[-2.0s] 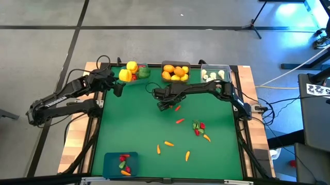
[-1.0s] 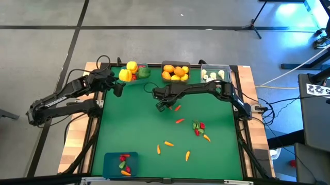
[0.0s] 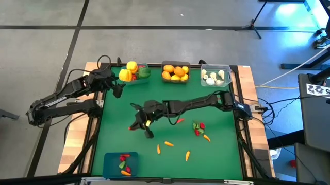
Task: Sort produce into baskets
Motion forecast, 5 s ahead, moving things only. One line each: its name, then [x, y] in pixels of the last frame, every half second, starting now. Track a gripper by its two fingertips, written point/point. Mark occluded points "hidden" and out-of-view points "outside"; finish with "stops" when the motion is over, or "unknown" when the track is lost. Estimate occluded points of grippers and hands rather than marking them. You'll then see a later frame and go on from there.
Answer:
orange-red chili pepper: [131, 128] [129, 144] [128, 157] [129, 160] stops
robot's right gripper: [131, 129]/[130, 129] [127, 147]/[127, 147] [128, 162]/[128, 162] [129, 162]/[127, 160] [125, 143]/[122, 138] [164, 112]/[162, 107] [180, 111]/[178, 107] [180, 113]/[177, 109] [178, 111]/[176, 106] [179, 113]/[176, 108] [178, 111]/[177, 110]

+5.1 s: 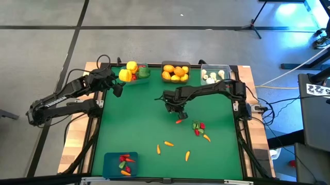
orange-red chili pepper: hidden hidden [127, 127] [121, 155] [124, 162] [127, 160] [129, 158] stops
robot's right gripper: [176, 110]/[176, 109] [144, 106]/[144, 105] [126, 130]/[126, 130] [120, 160]/[120, 160] [124, 163]/[124, 163] [127, 165]/[124, 162] [124, 148]/[121, 143] [158, 122]/[155, 117] [177, 116]/[175, 111] [181, 120]/[180, 115] [181, 127]/[179, 120]

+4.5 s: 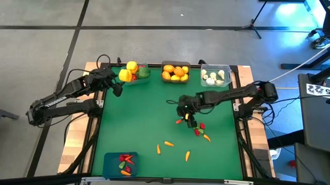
red chili pepper: [180, 121] hidden hidden hidden hidden [135, 129] [132, 146] [129, 159] [131, 160] [134, 162] [134, 162]
robot's right gripper: [181, 120]/[180, 115] [181, 127]/[179, 120] [181, 128]/[179, 120] [180, 123]/[179, 121] [166, 119]/[166, 119] [137, 122]/[137, 122] [129, 154]/[129, 153] [128, 161]/[127, 160] [130, 162]/[127, 160] [131, 153]/[127, 148] [154, 133]/[152, 128]

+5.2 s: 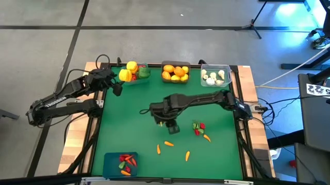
robot's right gripper: [168, 125]/[167, 120] [194, 116]/[195, 112] [207, 122]/[210, 119] [203, 124]/[210, 121] [198, 126]/[206, 124] [194, 126]/[202, 123] [198, 125]/[207, 122] [198, 126]/[206, 123] [201, 127]/[209, 123] [201, 127]/[207, 124] [200, 126]/[202, 126]

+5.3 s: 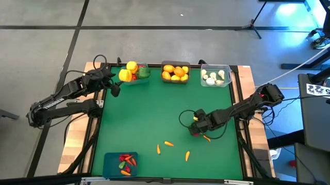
plump red pepper: hidden [167, 114] [140, 126] [128, 149] [132, 157] [134, 160] stops
robot's right gripper: [197, 126]/[198, 125] [168, 113]/[169, 112] [134, 125]/[134, 123] [129, 158]/[128, 156] [132, 159]/[130, 157] [133, 160]/[129, 153] [142, 138]/[141, 131] [169, 129]/[168, 121] [161, 139]/[163, 131] [163, 145]/[165, 138] [167, 149]/[169, 141]

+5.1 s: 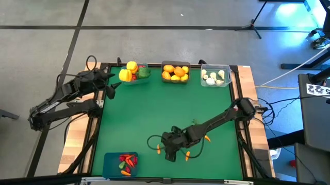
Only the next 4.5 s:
robot's right gripper: [164, 149]/[166, 142] [166, 144]/[169, 137] [165, 145]/[168, 138] [168, 142]/[170, 139] [163, 140]/[163, 140] [137, 132]/[137, 132] [123, 147]/[123, 147] [124, 157]/[124, 156] [124, 159]/[125, 152] [146, 154]/[147, 147]

